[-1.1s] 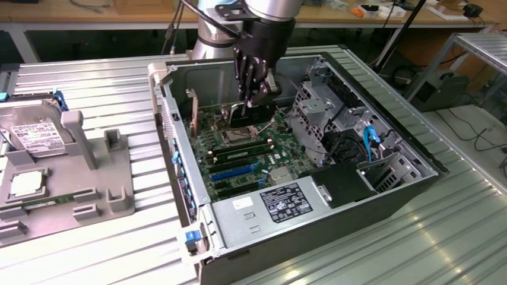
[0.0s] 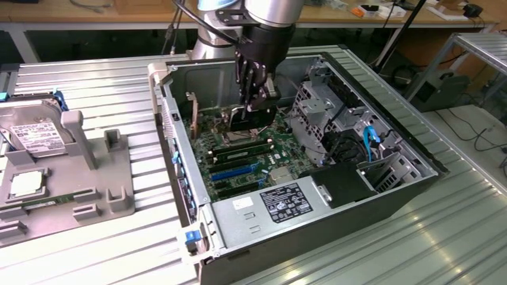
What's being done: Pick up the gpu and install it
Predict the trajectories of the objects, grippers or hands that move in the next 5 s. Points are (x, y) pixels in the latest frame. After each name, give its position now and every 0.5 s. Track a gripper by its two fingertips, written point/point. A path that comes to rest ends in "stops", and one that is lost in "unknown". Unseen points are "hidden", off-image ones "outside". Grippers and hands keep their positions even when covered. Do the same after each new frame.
graphics card with black cooler: (237, 120) (237, 123) (238, 125) (239, 127) (239, 129) (240, 132) (241, 135) (241, 137) (241, 140) (242, 143) (241, 146)
gripper: (244, 109)/(247, 116) (245, 112)/(248, 118) (245, 114)/(249, 120) (246, 116)/(249, 122) (247, 118)/(250, 125) (247, 121)/(250, 128) (247, 124)/(251, 130) (248, 127)/(251, 134) (248, 129)/(251, 136) (248, 132)/(251, 139) (248, 135)/(251, 142)

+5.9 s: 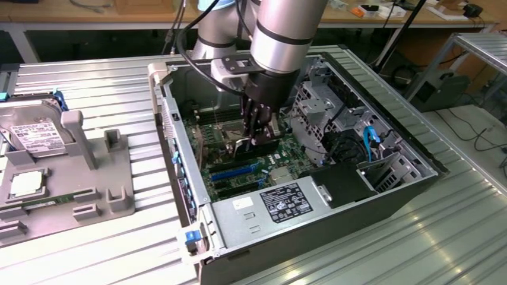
graphics card with black cooler: (241, 150) (240, 152) (239, 153) (238, 156) (235, 159) (235, 160) stops
gripper: (248, 140)/(251, 147) (248, 142)/(251, 148) (247, 142)/(251, 149) (246, 146)/(249, 152) (243, 148)/(246, 154) (241, 149)/(244, 156) stops

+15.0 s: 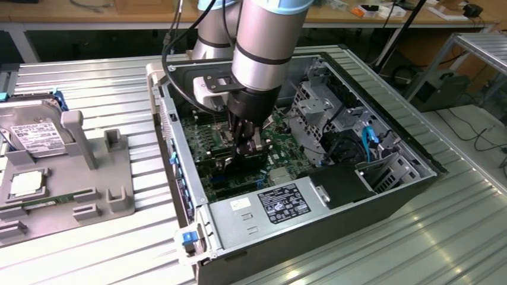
gripper: (237, 155)/(237, 155) (237, 155)/(237, 155) (237, 155)/(237, 155) (238, 151)/(238, 151) (239, 142)/(239, 143) (240, 141)/(240, 141) (234, 142)/(234, 142) (222, 144)/(222, 145) (211, 147)/(211, 147) (206, 149)/(206, 150) (199, 147)/(199, 148)

